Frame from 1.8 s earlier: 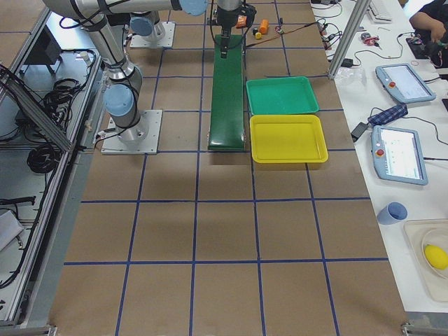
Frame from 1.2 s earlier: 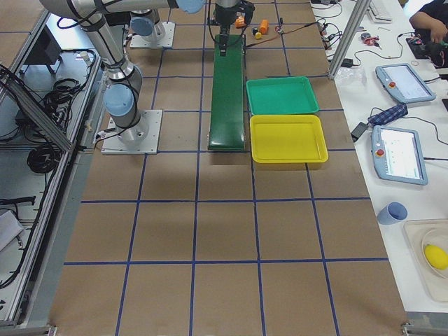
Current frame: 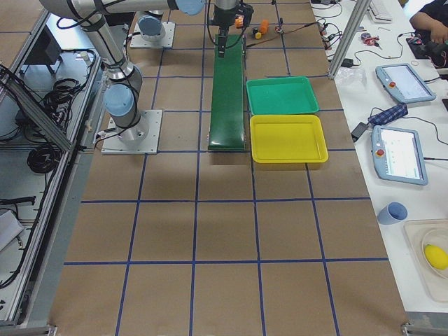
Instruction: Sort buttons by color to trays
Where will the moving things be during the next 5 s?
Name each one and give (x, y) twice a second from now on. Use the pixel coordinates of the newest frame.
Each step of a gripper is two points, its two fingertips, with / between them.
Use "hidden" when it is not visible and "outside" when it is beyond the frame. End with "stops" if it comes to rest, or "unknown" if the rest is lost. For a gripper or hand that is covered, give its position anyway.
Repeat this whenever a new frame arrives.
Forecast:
plain orange cylinder: (263, 27) (263, 27) (263, 27) (263, 26) (263, 24) (253, 28) (241, 33) (231, 37) (230, 41) (230, 45) (230, 47)
robot's left gripper: outside/(273, 6) (262, 10)/(273, 15) (259, 21)/(270, 27) (258, 23)/(268, 29) (263, 23)/(268, 26) (251, 20)/(258, 23) (233, 27)/(240, 30) (227, 36)/(235, 38) (224, 33)/(239, 37) (230, 19)/(242, 25) (243, 13)/(255, 18)

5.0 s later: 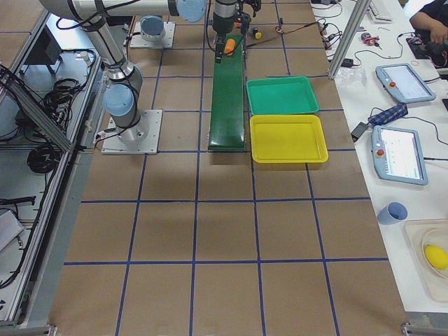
plain orange cylinder: (230, 47) (230, 49) (230, 52) (230, 55) (230, 57) (229, 60) (229, 62) (229, 65) (229, 67) (228, 70) (228, 72)
yellow push button: (257, 34) (257, 34) (257, 34) (257, 34) (254, 33) hidden hidden hidden hidden hidden (229, 44)
robot's left gripper: (242, 13)/(254, 18) (250, 19)/(263, 22) (251, 28)/(264, 31) (249, 33)/(261, 36) (252, 34)/(259, 36) (251, 30)/(255, 31) (238, 28)/(242, 31) (233, 33)/(233, 36) (232, 36)/(231, 40) (234, 31)/(233, 38) (243, 10)/(246, 18)

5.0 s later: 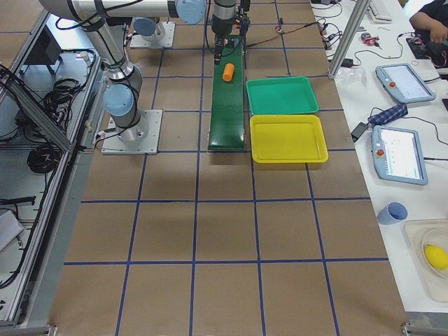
plain orange cylinder: (228, 72) (228, 75) (228, 78) (228, 81) (228, 84) (228, 87) (228, 90) (228, 93) (227, 96) (227, 99) (227, 102)
yellow push button: (229, 43) (229, 46) (229, 48) (229, 51) (230, 53) (230, 56) (230, 58) (230, 61) (230, 64) (230, 66) (229, 69)
robot's left gripper: (242, 10)/(245, 18) (249, 12)/(257, 18) (244, 17)/(250, 24) (239, 21)/(245, 28) (240, 23)/(244, 28) (240, 20)/(246, 23) (231, 30)/(239, 32) (225, 35)/(233, 37) (224, 39)/(232, 41) (224, 43)/(232, 45) (223, 43)/(232, 46)
robot's right gripper: (219, 51)/(217, 64) (219, 51)/(217, 64) (219, 53)/(216, 66) (219, 53)/(217, 66) (221, 53)/(218, 66) (223, 53)/(220, 66) (223, 53)/(220, 66) (224, 55)/(222, 68) (227, 61)/(225, 75) (228, 60)/(226, 74) (231, 63)/(228, 76)

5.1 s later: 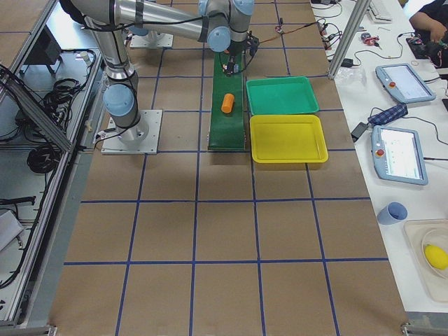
plain orange cylinder: (227, 103) (227, 106) (227, 109) (227, 113) (227, 116) (227, 119) (227, 122) (227, 125) (227, 129) (227, 132) (227, 136)
yellow push button: (229, 69) (229, 72) (229, 74) (230, 76) (235, 77) (240, 77) (248, 86) (260, 106) (271, 126) (274, 131) (276, 137)
yellow push button: hidden hidden hidden hidden hidden hidden hidden hidden (234, 22) (232, 29) (229, 36)
robot's left gripper: (223, 40)/(235, 44) (228, 21)/(242, 25) (230, 3)/(240, 8) (237, 1)/(243, 8) (239, 9)/(240, 16) (236, 15)/(236, 22) (234, 19)/(234, 22) (235, 16)/(237, 18) (233, 24)/(234, 27) (228, 35)/(228, 38) (225, 41)/(225, 44)
robot's right gripper: (231, 63)/(228, 76) (231, 62)/(228, 74) (231, 64)/(228, 76) (231, 68)/(229, 80) (231, 75)/(230, 80) (238, 73)/(237, 77) (251, 86)/(251, 90) (262, 109)/(263, 114) (272, 125)/(272, 130) (277, 132)/(278, 137) (278, 134)/(279, 144)

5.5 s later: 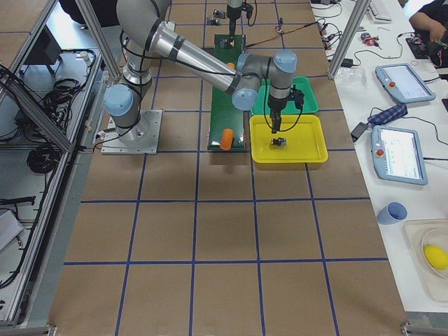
plain orange cylinder: (227, 139) (222, 157) (217, 174) stops
orange cylinder with white print: (230, 71) (229, 74) (229, 77) (229, 80) (229, 83) (229, 86) (229, 89) (229, 92) (229, 95) (229, 98) (229, 101)
yellow push button: (227, 43) hidden hidden hidden (227, 54) (227, 56) (227, 59) (227, 62) (227, 65) (227, 67) (227, 70)
robot's left gripper: (232, 33)/(232, 41) (227, 19)/(227, 27) (220, 15)/(219, 23) (219, 17)/(217, 25) (216, 17)/(214, 24) (212, 21)/(211, 27) (214, 23)/(214, 25) (229, 25)/(229, 28) (230, 33)/(230, 36) (226, 40)/(226, 43) (228, 31)/(228, 38)
robot's right gripper: (272, 117)/(274, 132) (254, 91)/(255, 107) (241, 85)/(241, 100) (239, 84)/(239, 100) (240, 84)/(240, 99) (243, 84)/(243, 99) (243, 84)/(244, 99) (244, 85)/(244, 100) (244, 85)/(244, 100) (243, 80)/(243, 95) (240, 74)/(240, 89)

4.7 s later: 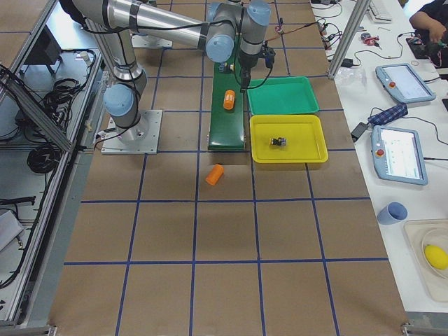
orange cylinder with white print: (229, 99) (229, 103) (229, 106) (229, 109) (229, 112) (229, 115) (229, 118) (229, 122) (229, 125) (229, 129) (229, 132)
yellow push button: (227, 69) (227, 71) (227, 74) (227, 76) (227, 79) (227, 81) (227, 83) (242, 86) (258, 89) (264, 110) (269, 127)
green push button: hidden hidden hidden hidden hidden hidden (219, 14) (222, 17) (225, 20) (223, 32) (222, 41)
robot's left gripper: (226, 39)/(225, 44) (229, 22)/(229, 30) (229, 8)/(230, 14) (226, 9)/(225, 15) (224, 11)/(223, 17) (221, 14)/(219, 20) (222, 17)/(221, 20) (225, 16)/(225, 19) (227, 24)/(227, 26) (223, 37)/(224, 40) (223, 44)/(224, 46)
robot's right gripper: (242, 78)/(242, 92) (238, 72)/(237, 87) (235, 67)/(233, 81) (234, 65)/(232, 78) (231, 69)/(229, 81) (228, 74)/(226, 86) (226, 82)/(225, 86) (234, 77)/(234, 81) (257, 90)/(256, 94) (267, 115)/(267, 119) (270, 126)/(270, 131)

